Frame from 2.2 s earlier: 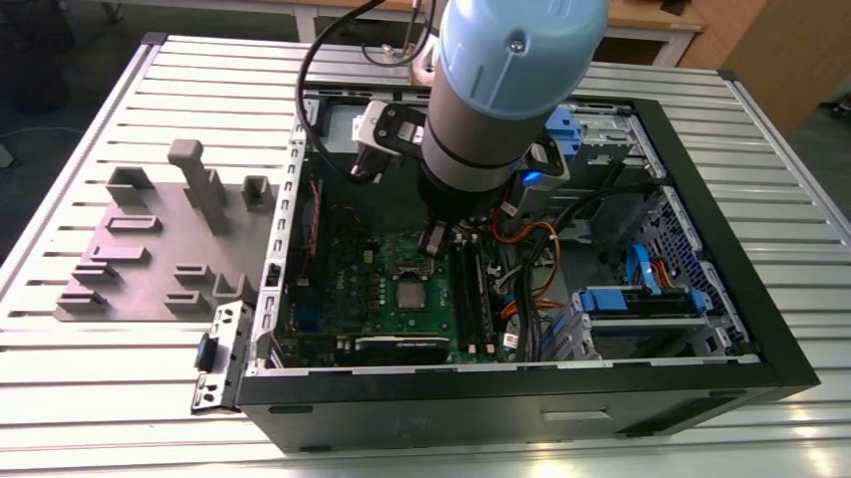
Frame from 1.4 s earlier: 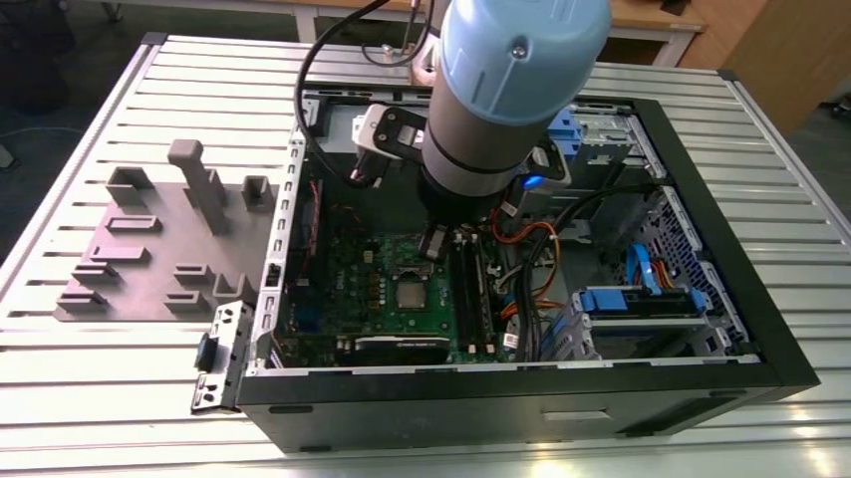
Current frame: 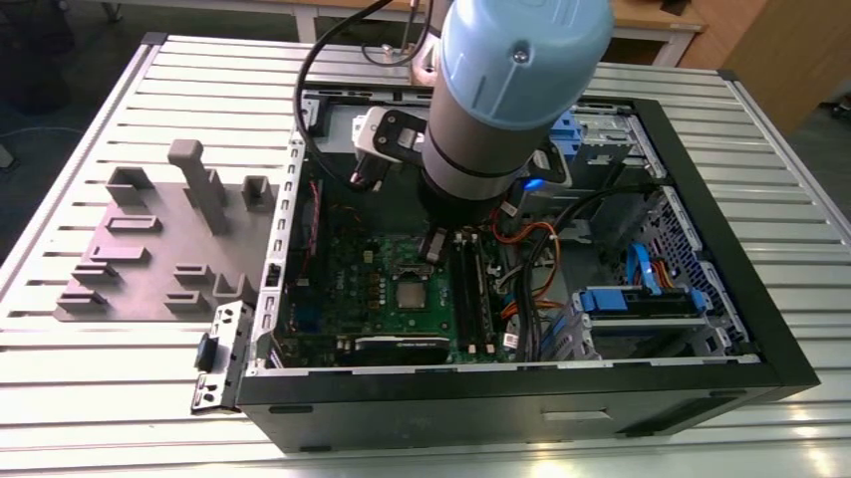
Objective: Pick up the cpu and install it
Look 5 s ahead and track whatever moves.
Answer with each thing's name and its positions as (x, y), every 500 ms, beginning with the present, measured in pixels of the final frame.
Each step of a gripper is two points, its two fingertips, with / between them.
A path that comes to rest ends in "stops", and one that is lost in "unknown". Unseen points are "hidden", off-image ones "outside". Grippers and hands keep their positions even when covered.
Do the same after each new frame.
metal CPU socket load plate: (412, 270) (412, 273) (411, 278) (411, 289) (411, 296) stops

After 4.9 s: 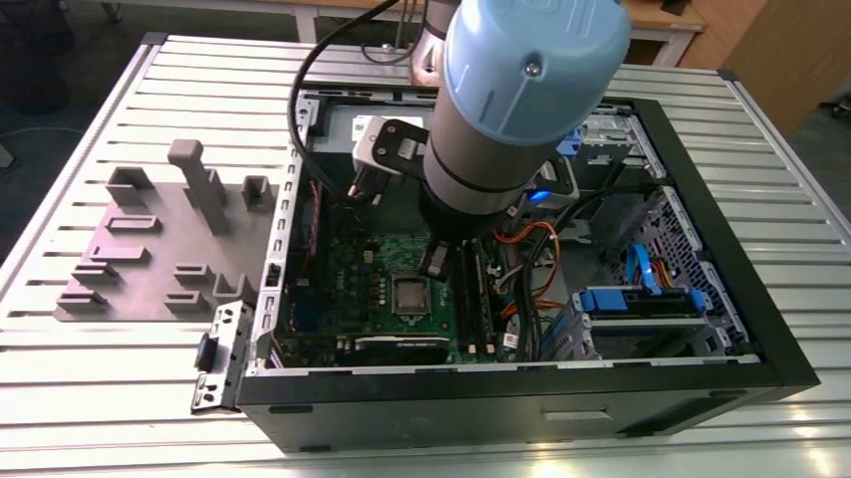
gripper: (445, 246)/(444, 247) (445, 246)/(445, 246) (449, 244)/(448, 245) (451, 242)/(451, 243) (451, 238)/(451, 239) (451, 229)/(451, 230) (452, 227)/(452, 228) (453, 227)/(452, 228) (453, 227)/(452, 228) (446, 231)/(446, 231) (437, 236)/(436, 237)

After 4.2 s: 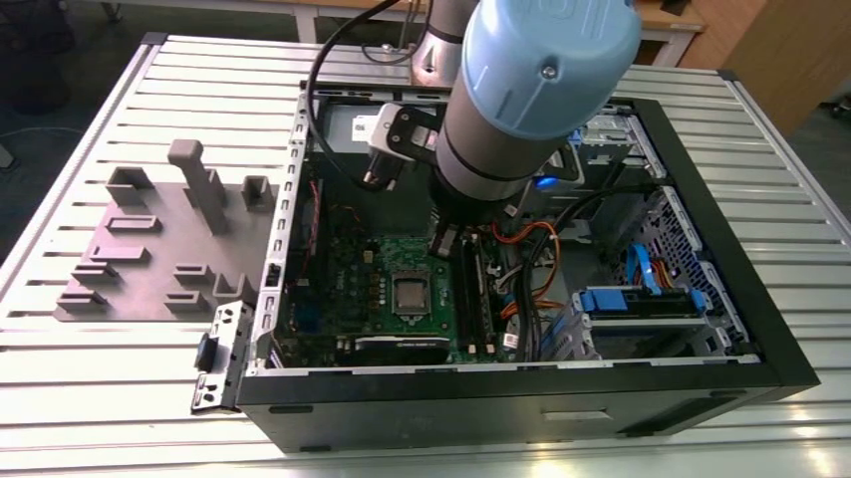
gripper: (451, 228)/(451, 229) (442, 233)/(442, 234) (434, 238)/(434, 238) (432, 242)/(432, 242) (432, 242)/(432, 243) (432, 249)/(432, 250) (432, 251)/(432, 251) (432, 251)/(432, 251) (433, 251)/(433, 251) (436, 247)/(436, 248) (439, 243)/(438, 244)

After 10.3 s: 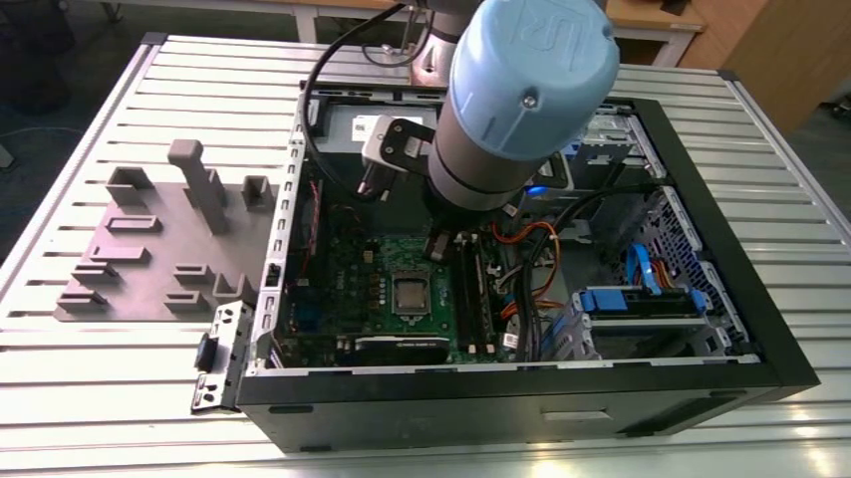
thin metal socket lever: (431, 260) (431, 262) (431, 265) (431, 269) (431, 272) (432, 275) (432, 278) stops
gripper: (446, 231)/(446, 231) (446, 232)/(446, 232) (446, 232)/(446, 232) (446, 234)/(446, 235) (446, 236)/(446, 236) (447, 242)/(446, 242) (447, 246)/(447, 246) (447, 246)/(447, 246) (447, 247)/(446, 247) (445, 253)/(445, 253) (445, 258)/(445, 259)

